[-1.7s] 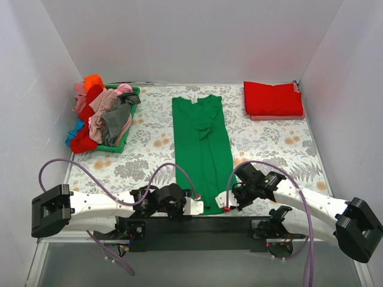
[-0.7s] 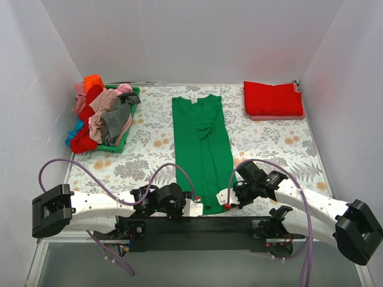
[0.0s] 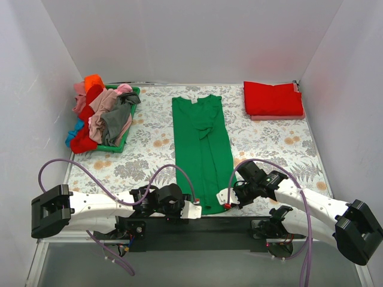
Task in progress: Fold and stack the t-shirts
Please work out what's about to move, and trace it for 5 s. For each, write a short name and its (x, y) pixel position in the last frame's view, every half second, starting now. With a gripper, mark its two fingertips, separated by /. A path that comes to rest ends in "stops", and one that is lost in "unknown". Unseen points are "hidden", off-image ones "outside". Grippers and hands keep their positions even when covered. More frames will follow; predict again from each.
green t-shirt: (202, 154) (202, 154) (202, 155) (202, 156) (201, 156) (201, 154) (201, 151) (202, 148) (201, 143) (200, 139) (200, 136)
robot's left gripper: (185, 205)/(183, 218) (184, 205)/(183, 215) (185, 208)/(184, 215) (186, 210)/(186, 212) (186, 207)/(186, 209) (185, 205)/(185, 207) (185, 191)/(185, 193) (184, 185)/(184, 186) (179, 164)/(180, 166) (178, 145)/(179, 146) (179, 139)/(180, 140)
robot's right gripper: (232, 202)/(232, 202) (232, 202)/(232, 202) (232, 202)/(232, 202) (232, 203)/(232, 202) (232, 203)/(232, 202) (229, 190)/(229, 190) (230, 180)/(230, 180) (230, 175)/(230, 175) (225, 154)/(225, 154) (221, 138)/(221, 138) (220, 131)/(220, 131)

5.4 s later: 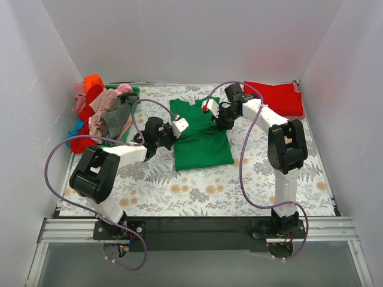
robot's left gripper: (178, 137)/(179, 138) (166, 107)/(178, 114) (175, 150)/(180, 166) (174, 160)/(180, 178) (172, 161)/(180, 180) (173, 167)/(178, 186) (175, 158)/(181, 176) (180, 160)/(182, 171) (181, 164)/(181, 165) stops
robot's right gripper: (219, 129)/(219, 129) (217, 110)/(223, 103) (223, 159)/(224, 148) (228, 170)/(227, 156) (229, 169)/(229, 155) (229, 168)/(228, 154) (229, 168)/(228, 154) (229, 169)/(229, 155) (226, 178)/(223, 164) (224, 172)/(222, 159) (223, 168)/(222, 157)

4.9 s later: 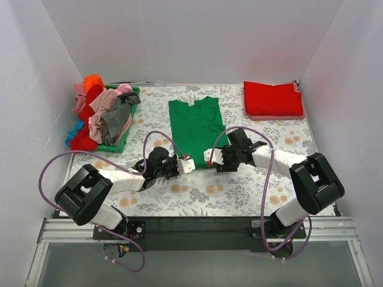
green t-shirt: (199, 135) (198, 135) (198, 136) (198, 138) (199, 146) (201, 157) (203, 161) (203, 152) (200, 144) (198, 140) (196, 139)
robot's left gripper: (182, 165)/(182, 166) (182, 165)/(182, 167) (181, 166)/(182, 168) (183, 170)/(183, 172) (185, 180)/(186, 182) (191, 200)/(191, 202) (189, 196)/(189, 198) (181, 152)/(182, 154) (173, 135)/(174, 137) (170, 136)/(171, 137) (162, 127)/(170, 133)
robot's right gripper: (223, 169)/(222, 158) (224, 167)/(223, 155) (224, 164)/(223, 157) (223, 162)/(223, 162) (227, 173)/(227, 173) (234, 188)/(234, 188) (230, 176)/(230, 176) (221, 140)/(221, 140) (211, 120)/(211, 120) (204, 116)/(204, 116) (200, 116)/(202, 111)

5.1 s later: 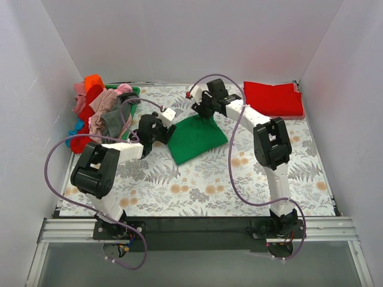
green t-shirt: (196, 139) (195, 138) (195, 137) (199, 133) (202, 130) (202, 130) (202, 130) (201, 131) (200, 132) stops
robot's left gripper: (159, 124)/(170, 132) (145, 109)/(165, 113) (152, 142)/(169, 145) (150, 145)/(167, 149) (150, 147)/(167, 151) stops
robot's right gripper: (200, 115)/(203, 109) (207, 111)/(212, 106) (202, 124)/(202, 124) (212, 120)/(216, 117) (219, 115)/(232, 110) (213, 119)/(225, 117) (212, 121)/(221, 119) (213, 122)/(218, 121) (214, 123)/(216, 123) stops

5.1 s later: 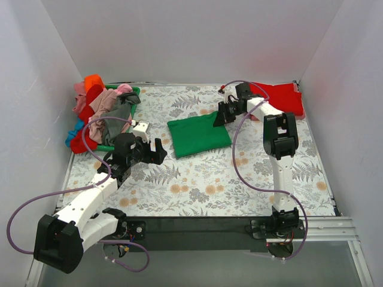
green t-shirt: (199, 135) (209, 130) (220, 122) (231, 113) (243, 103) (251, 95) (256, 89) (261, 85) (264, 87) (265, 91) (268, 92)
robot's right gripper: (214, 125)/(215, 125) (222, 111)/(222, 111) (230, 107)/(231, 107) (241, 94)/(242, 93) (251, 81)/(252, 81) (255, 76)/(256, 75) (263, 68)/(264, 68) (270, 66)/(271, 65) (270, 67)/(271, 66) (267, 74)/(267, 73) (269, 76)/(270, 75)

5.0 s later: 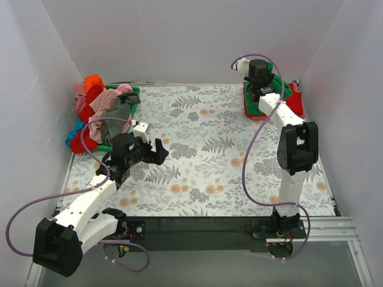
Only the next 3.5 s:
green t-shirt: (267, 92) (268, 91) (270, 89) (274, 92) (276, 95) stops
robot's left gripper: (152, 147)/(169, 152) (152, 147)/(169, 152) (152, 147)/(169, 152) (152, 147)/(169, 152) (153, 148)/(169, 153) (153, 148)/(169, 153) (151, 146)/(168, 150) (132, 127)/(152, 124)
robot's right gripper: (270, 74)/(270, 73) (271, 71)/(272, 70) (273, 71)/(274, 70) (283, 78)/(284, 77) (286, 88)/(289, 83) (265, 85)/(276, 73) (230, 108)/(244, 93) (259, 129)/(279, 121)

